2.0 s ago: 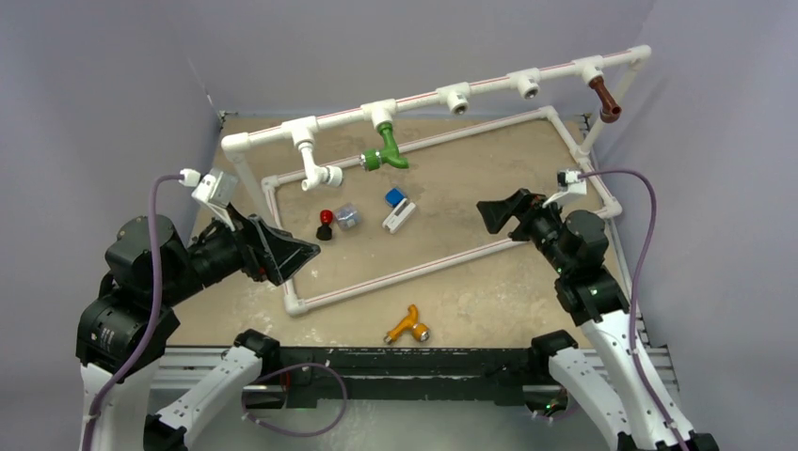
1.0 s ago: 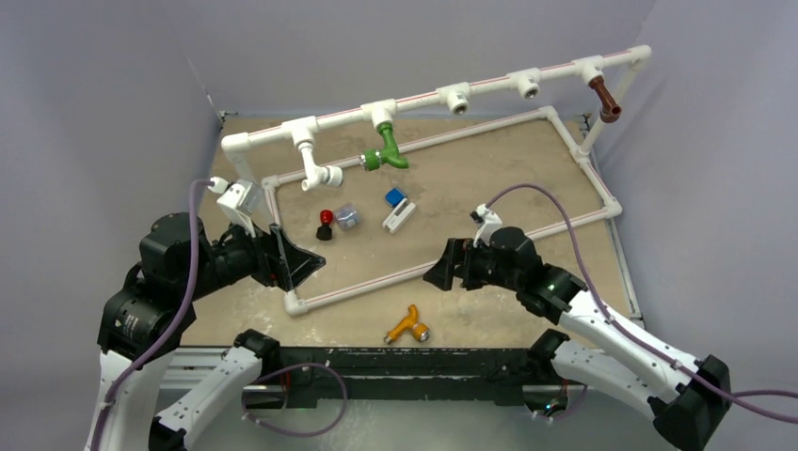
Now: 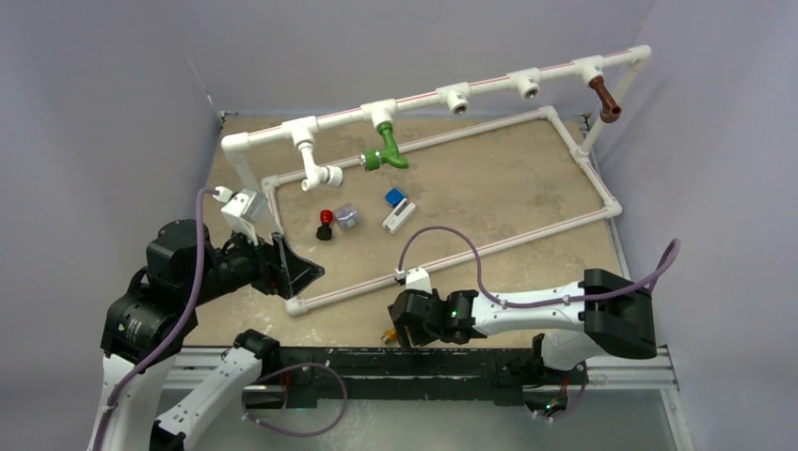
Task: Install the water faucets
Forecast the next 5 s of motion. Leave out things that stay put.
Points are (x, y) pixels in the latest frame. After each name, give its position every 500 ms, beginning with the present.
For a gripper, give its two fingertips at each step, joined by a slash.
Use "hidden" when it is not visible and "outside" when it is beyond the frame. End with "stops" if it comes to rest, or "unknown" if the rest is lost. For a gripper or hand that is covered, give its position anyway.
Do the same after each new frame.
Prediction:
orange faucet with chrome cap: (409, 326) (401, 329) (393, 324) (377, 309) (366, 302) (357, 298) stops
robot's left gripper: (298, 255)/(323, 266) (299, 257)/(324, 268) (305, 268)/(328, 277) (321, 300)/(340, 304) (335, 309)/(348, 309) (339, 313)/(346, 312) (342, 314)/(345, 314) (344, 316)/(347, 315) (348, 315)/(349, 315) (347, 317)/(346, 317) (344, 318)/(342, 318)
robot's right gripper: (400, 338)/(425, 327) (405, 337)/(418, 331) (399, 332)/(412, 326) (383, 321)/(396, 315) (349, 309)/(362, 302) (346, 310)/(360, 303) (348, 310)/(362, 303) (353, 321)/(376, 296) (366, 335)/(373, 287) (378, 325)/(378, 274) (376, 302)/(381, 262)

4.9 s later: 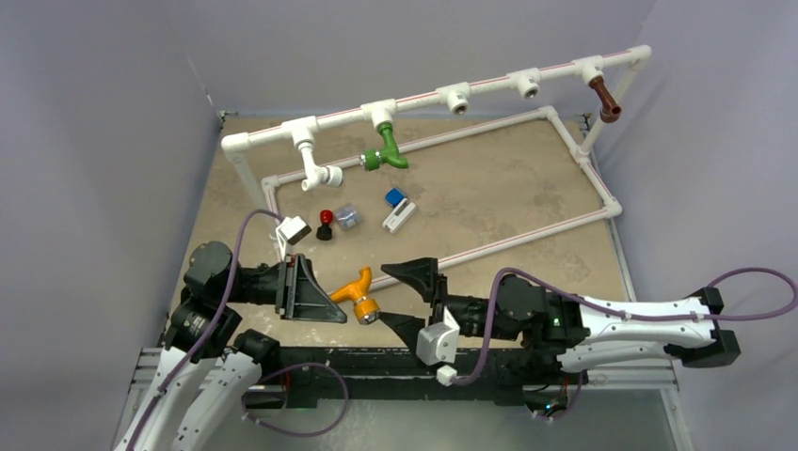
orange faucet with chrome cap: (358, 294) (357, 302) (354, 308) (352, 312) (349, 314) (349, 314) (345, 312) (336, 311) (333, 317) (337, 317) (338, 311)
robot's left gripper: (345, 316)/(344, 316) (343, 321)/(341, 321) (342, 324)/(339, 324) (341, 326)/(339, 325) (334, 310)/(332, 318) (319, 303)/(323, 321) (315, 304)/(320, 326) (319, 312)/(322, 333) (323, 320)/(324, 331) stops
robot's right gripper: (377, 309)/(381, 266) (367, 290)/(372, 263) (354, 292)/(355, 281) (354, 292)/(354, 288) (356, 297)/(356, 290) (356, 306)/(356, 298) (346, 335)/(345, 327) (344, 326)/(344, 319) (344, 331)/(344, 324) (346, 333)/(345, 326) (344, 338)/(344, 312)

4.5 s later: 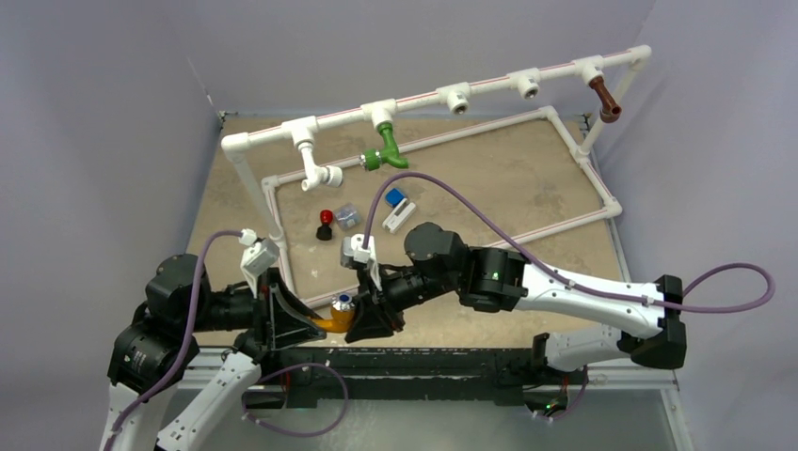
orange faucet with chrome cap: (337, 318) (338, 312) (340, 305) (339, 300) (337, 300) (337, 295) (370, 260) (416, 212) (431, 190) (445, 172) (457, 160)
robot's left gripper: (325, 323)/(325, 331) (326, 322)/(326, 330) (327, 315)/(327, 321) (325, 310)/(326, 315) (326, 308)/(327, 313) (325, 308)/(326, 314) (327, 279)/(333, 290) (344, 181)/(354, 193) (335, 78)/(352, 80) (309, 52)/(328, 53) (304, 72)/(321, 72)
robot's right gripper: (345, 333)/(345, 326) (343, 337)/(342, 312) (355, 328)/(354, 303) (345, 320)/(346, 299) (345, 311)/(345, 301) (345, 306)/(345, 303) (372, 279)/(374, 274) (424, 222)/(429, 220) (449, 193)/(455, 192) (454, 181)/(460, 179) (460, 175)/(465, 174)

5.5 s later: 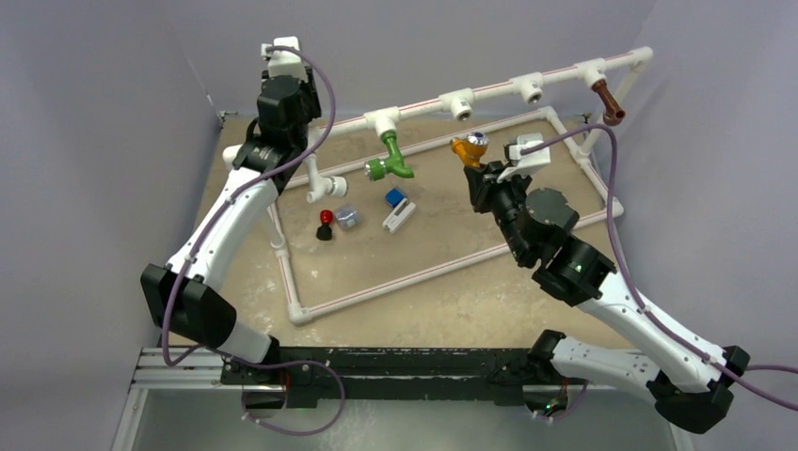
orange faucet with chrome cap: (470, 150) (482, 147) (487, 137) (476, 138) (477, 134) (476, 130) stops
robot's right gripper: (473, 163)/(478, 162) (483, 161)/(489, 160) (487, 149)/(492, 148) (478, 150)/(484, 148) (480, 146)/(486, 144) (480, 142)/(485, 140) (478, 140)/(483, 138) (479, 140)/(484, 138) (478, 141)/(483, 138) stops

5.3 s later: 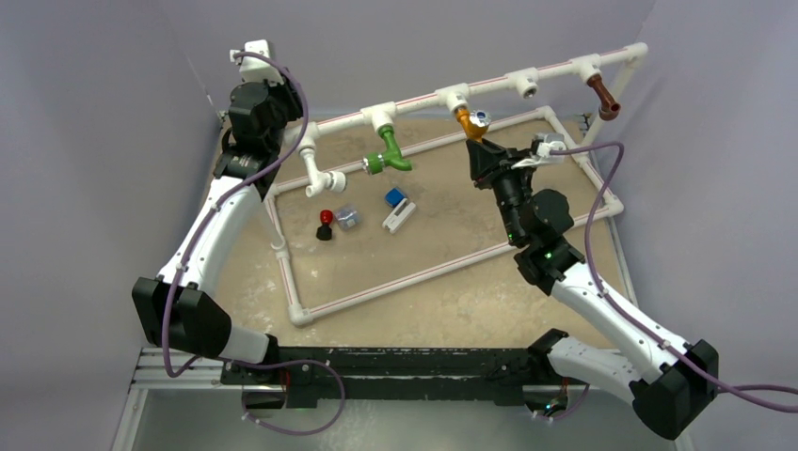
robot's right gripper: (472, 138)/(478, 138) (472, 135)/(479, 136) (470, 130)/(478, 129) (467, 124)/(479, 123) (465, 124)/(476, 125) (466, 126)/(475, 130) (466, 127)/(475, 131) (460, 122)/(480, 126) (468, 126)/(480, 127) (473, 127)/(485, 122) (470, 136)/(482, 131)

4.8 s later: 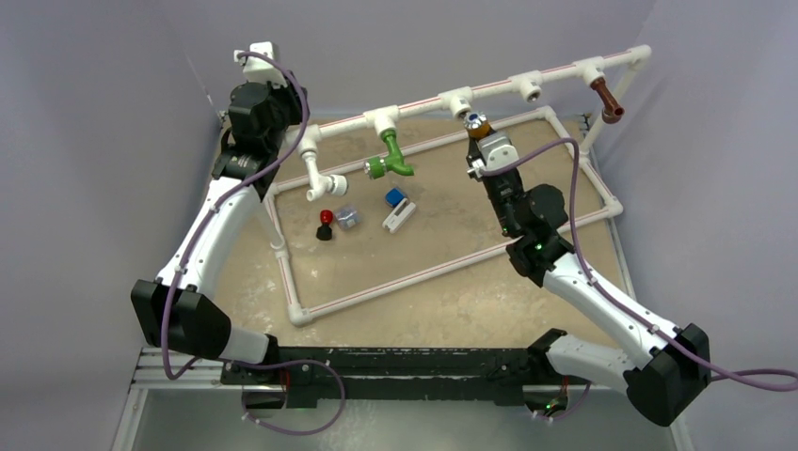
robot's right gripper: (471, 125)/(483, 119) (464, 143)/(475, 137) (470, 131)/(482, 125) (466, 131)/(477, 125) (465, 130)/(476, 124) (467, 124)/(479, 119) (465, 123)/(476, 118) (466, 123)/(478, 118) (466, 123)/(477, 119) (470, 111)/(480, 110) (465, 128)/(475, 127)

